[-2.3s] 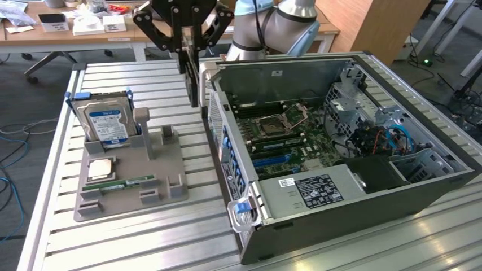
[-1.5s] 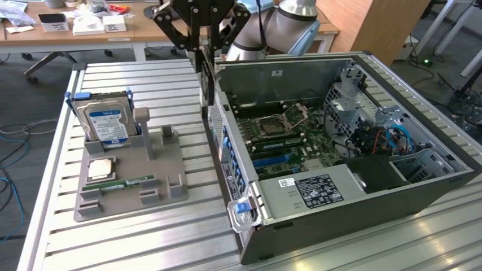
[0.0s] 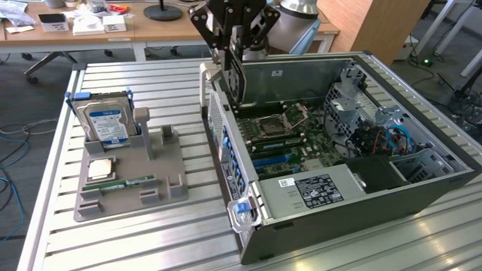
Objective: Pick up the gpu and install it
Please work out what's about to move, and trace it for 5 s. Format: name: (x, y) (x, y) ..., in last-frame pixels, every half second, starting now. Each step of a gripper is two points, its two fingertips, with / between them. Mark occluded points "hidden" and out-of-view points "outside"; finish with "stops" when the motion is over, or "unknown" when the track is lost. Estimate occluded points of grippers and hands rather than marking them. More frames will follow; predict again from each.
graphics card: (234, 69) (241, 68) (248, 68) (254, 67) (260, 67) (265, 66) (269, 66) (273, 66) (278, 65) (282, 65) (288, 64)
gripper: (235, 66)/(226, 67) (243, 66)/(234, 67) (251, 65)/(242, 66) (257, 65)/(248, 66) (262, 65)/(253, 66) (267, 64)/(258, 65) (271, 64)/(263, 65) (276, 64)/(267, 65) (280, 63)/(272, 64) (285, 63)/(277, 64) (291, 63)/(283, 63)

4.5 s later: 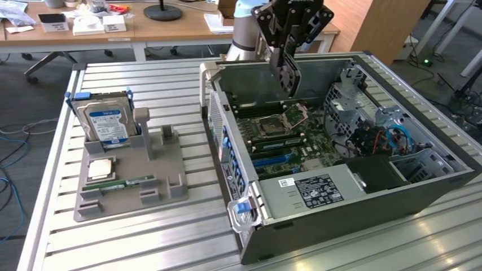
graphics card: (282, 65) (288, 64) (294, 64) (300, 63) (306, 63) (311, 62) (317, 62) (322, 62) (324, 62) stops
gripper: (285, 63)/(277, 64) (291, 63)/(283, 63) (298, 62)/(290, 63) (305, 62)/(297, 63) (311, 61)/(303, 62) (318, 61)/(310, 62) (324, 61)/(316, 61) (328, 60)/(321, 61) (330, 60)/(322, 61) (330, 60)/(323, 61) (334, 60)/(327, 61)

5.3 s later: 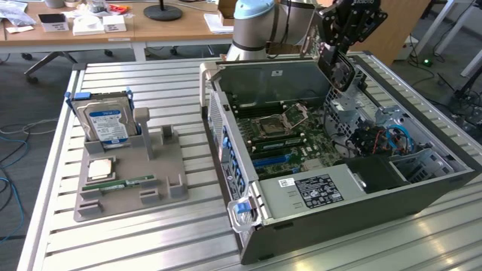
graphics card: (329, 61) (331, 62) (332, 63) (334, 64) (336, 65) (338, 66) (340, 67) (342, 68) stops
gripper: (336, 60)/(329, 61) (339, 60)/(332, 61) (340, 62)/(333, 62) (340, 65)/(332, 65) (341, 66)/(334, 67) (345, 67)/(337, 67) (347, 68)/(340, 68) (349, 68)/(342, 69) (349, 68)/(342, 69) (348, 70)/(341, 71) (348, 72)/(341, 72)

